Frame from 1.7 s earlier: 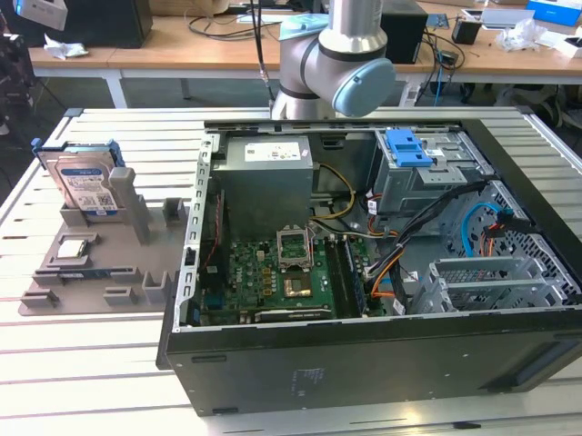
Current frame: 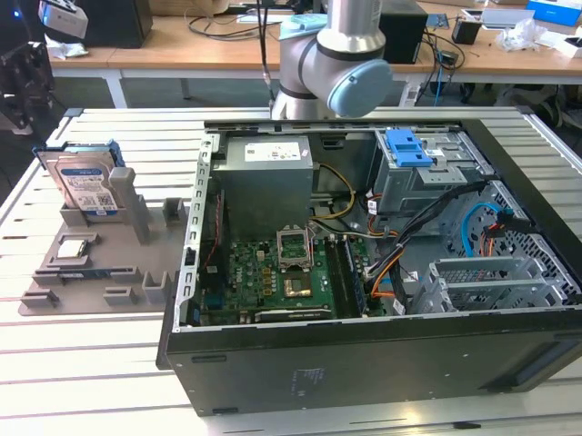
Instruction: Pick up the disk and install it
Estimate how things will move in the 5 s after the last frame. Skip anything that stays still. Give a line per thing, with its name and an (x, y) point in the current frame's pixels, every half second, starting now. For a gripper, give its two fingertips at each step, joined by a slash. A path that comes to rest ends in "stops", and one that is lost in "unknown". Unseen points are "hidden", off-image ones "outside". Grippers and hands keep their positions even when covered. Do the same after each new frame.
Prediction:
black two-finger gripper: (26, 134)/(46, 115) (36, 141)/(55, 124) (47, 154)/(63, 137) (54, 164)/(68, 146) (59, 172)/(72, 154) (62, 178)/(75, 159) (63, 179)/(76, 160) (64, 180)/(76, 161) (64, 180)/(76, 161) (64, 181)/(76, 162) (65, 179)/(74, 166)

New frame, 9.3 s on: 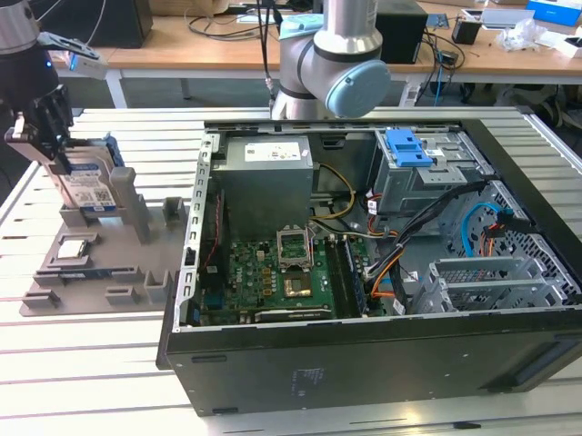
hard disk in blue caddy: (85, 177) (83, 174) (82, 172) (82, 170) (81, 168) (80, 166) (79, 164) (78, 162) (77, 160) stops
black two-finger gripper: (62, 173)/(70, 162) (60, 170)/(68, 158) (58, 167)/(67, 155) (57, 165)/(65, 154) (56, 163)/(64, 151) (54, 161)/(63, 149) (53, 158)/(62, 146) (52, 156)/(61, 144) (51, 154)/(60, 142) stops

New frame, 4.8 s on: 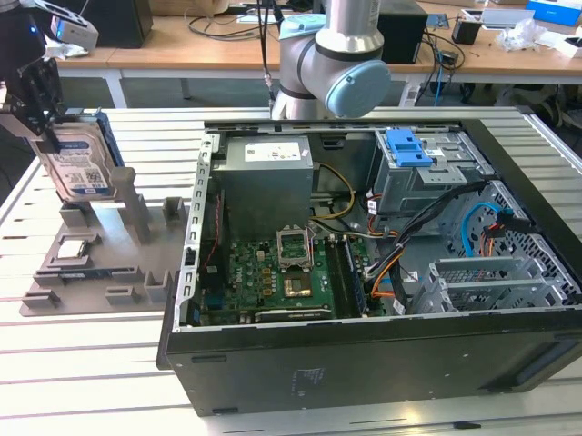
hard disk in blue caddy: (76, 158) (76, 156) (75, 155) (75, 153) (74, 151) (73, 149) (73, 147) (72, 146) (71, 144) stops
black two-finger gripper: (50, 152)/(59, 140) (49, 150)/(58, 138) (48, 148)/(57, 136) (46, 146)/(56, 134) (45, 144)/(55, 132) (44, 142)/(54, 130) (42, 140)/(53, 128) (41, 138)/(51, 126) (40, 136)/(50, 124) stops

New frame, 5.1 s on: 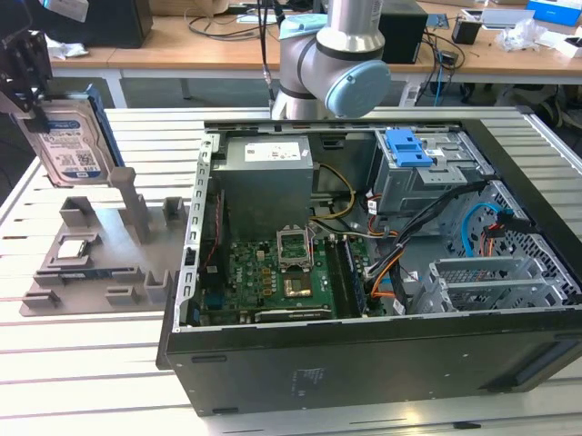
hard disk in blue caddy: (70, 140) (69, 138) (68, 135) (67, 132) (66, 128) (65, 125) (63, 121) (62, 118) (60, 113) (58, 108) (55, 101)
black two-finger gripper: (38, 132)/(48, 120) (36, 129)/(46, 117) (35, 126)/(45, 114) (33, 123)/(43, 111) (31, 119)/(42, 108) (29, 116)/(40, 104) (26, 111)/(37, 99) (24, 107)/(35, 95) (21, 102)/(32, 90) (18, 96)/(29, 84) (14, 88)/(25, 77)

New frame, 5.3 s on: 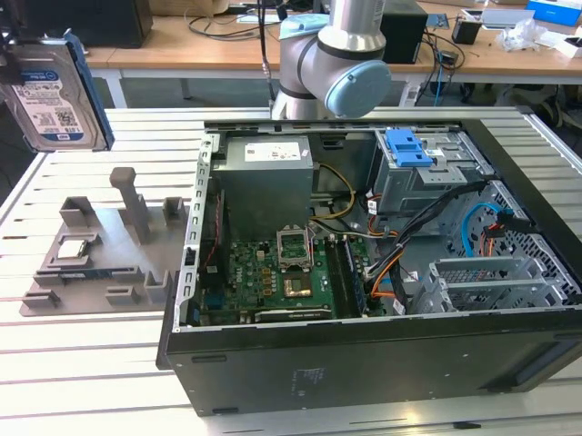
hard disk in blue caddy: (54, 96) (52, 91) (50, 87) (49, 83) (46, 78) (45, 74) (42, 68) (41, 65) (40, 61) (38, 57) (36, 53)
black two-finger gripper: (11, 84)/(23, 72) (8, 78)/(20, 67) (6, 74)/(18, 62) (3, 70)/(15, 58) (2, 65)/(12, 53) (0, 61)/(10, 49) outside outside outside outside outside

